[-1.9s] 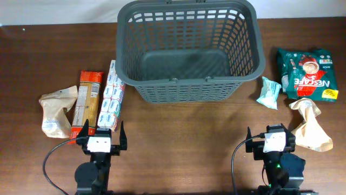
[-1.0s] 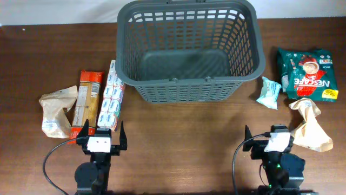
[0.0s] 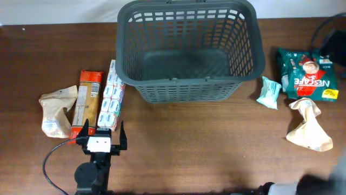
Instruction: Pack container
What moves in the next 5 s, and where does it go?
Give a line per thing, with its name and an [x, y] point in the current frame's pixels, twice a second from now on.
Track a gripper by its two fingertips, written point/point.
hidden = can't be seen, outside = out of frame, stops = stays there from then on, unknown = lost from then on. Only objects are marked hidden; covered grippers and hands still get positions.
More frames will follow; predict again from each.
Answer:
green Nescafe bag: [308, 74] [308, 75] [308, 75] [308, 75] [261, 55] [214, 34] [199, 48] [193, 61] [189, 65] stops
robot's right gripper: [325, 41]/outside [288, 71]/[313, 77] [286, 74]/[304, 76] [298, 74]/[298, 74] [344, 1]/[344, 2] [223, 13]/[223, 13] [199, 49]/[199, 49] [191, 59]/[191, 59] [182, 61]/[200, 51] [254, 0]/outside [321, 71]/outside

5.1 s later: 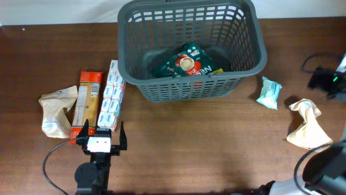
beige paper pouch: [309, 127] [309, 127] [310, 126] [261, 95] [211, 64] [176, 51] [163, 64] stops
small teal packet: [269, 93] [269, 93] [269, 93] [269, 93] [269, 93] [269, 93] [269, 93] [269, 93] [269, 93] [273, 88] [279, 80]
robot's right gripper: [310, 87]/[338, 98] [301, 114]/[323, 123] [309, 121]/[310, 122] [340, 9]/[340, 9] [201, 15]/[201, 14] [163, 54]/[164, 54] [162, 63]/[171, 46] outside [291, 72]/[310, 80] [259, 91]/[274, 96] [270, 92]/[271, 92]

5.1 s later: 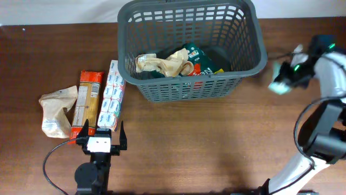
small teal packet: [281, 79] [295, 9] [206, 24] [205, 46] [217, 56] stops
tissue multipack: [111, 96] [111, 96] [111, 96] [111, 96] [111, 96] [111, 96] [111, 96] [111, 96] [111, 96] [112, 96] [105, 70]
robot's left gripper: [90, 120]/[120, 121] [90, 120]/[120, 121] [90, 120]/[120, 121] [90, 120]/[120, 121] [90, 120]/[120, 121] [90, 120]/[120, 121] [73, 119]/[106, 115] [58, 72]/[92, 68] [94, 87]/[117, 84] [111, 98]/[122, 99] [108, 83]/[112, 83]
robot's right gripper: [279, 78]/[280, 78] outside [207, 32]/[207, 32] [208, 50]/[210, 49] [212, 28]/[232, 17] outside [329, 58]/outside [320, 65]/[339, 85] stops

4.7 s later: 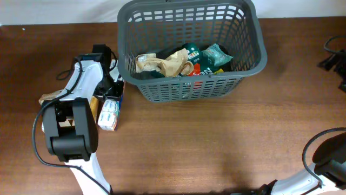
tissue multipack: [112, 96] [100, 52] [107, 14] [181, 33] [187, 47] [181, 42] stops
orange spaghetti pack: [86, 108] [86, 108] [86, 108] [86, 108] [86, 108] [86, 108] [86, 108] [86, 108] [86, 107] [84, 104] [103, 37]
robot's left gripper: [113, 98]/[116, 99] [100, 50]/[103, 50] outside [185, 36]/[186, 41] [181, 37]/[182, 50] [143, 4]/[156, 37] [32, 48]/[68, 65] [70, 105]/[95, 108] [83, 111]/[94, 111] [84, 106]/[86, 106] [69, 11]/[71, 12]

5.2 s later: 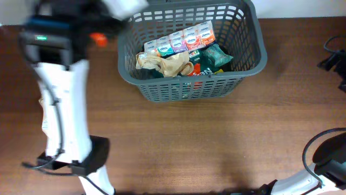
orange spaghetti pack: [111, 8] [192, 51] [194, 64] stops
beige pouch with label: [57, 112] [57, 112] [57, 112] [57, 112] [57, 112] [56, 111] [57, 108] [52, 111] [50, 104] [51, 78] [99, 30]
robot's left gripper: [126, 4]/[127, 6] [184, 51]/[184, 53] [171, 32]/[180, 59] [32, 32]/[61, 45] [51, 116]/[74, 114] [49, 120]/[75, 116] [53, 113]/[70, 109] [46, 118]/[72, 112] [49, 125]/[60, 122] [55, 103]/[55, 103] [72, 4]/[72, 4]

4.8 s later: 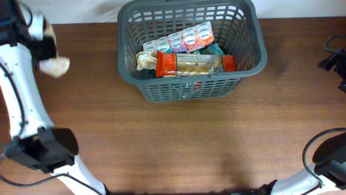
beige pouch with label: [51, 48] [170, 3] [200, 58] [199, 66] [200, 61] stops
robot's left gripper: [48, 49]/[48, 49] [151, 6]/[151, 6] [186, 62]/[186, 62] [176, 40]/[182, 69] outside/[120, 21] [30, 26]/[66, 29] [50, 58]/[80, 57] stops
robot's right gripper: [319, 65]/[339, 85] [319, 65]/[339, 85] [319, 65]/[339, 85] [320, 65]/[339, 85] [319, 65]/[339, 85] [319, 65]/[339, 85] [319, 65]/[339, 85] [294, 49]/[324, 60] [289, 100]/[330, 103] [263, 120]/[293, 125] [256, 122]/[284, 126]

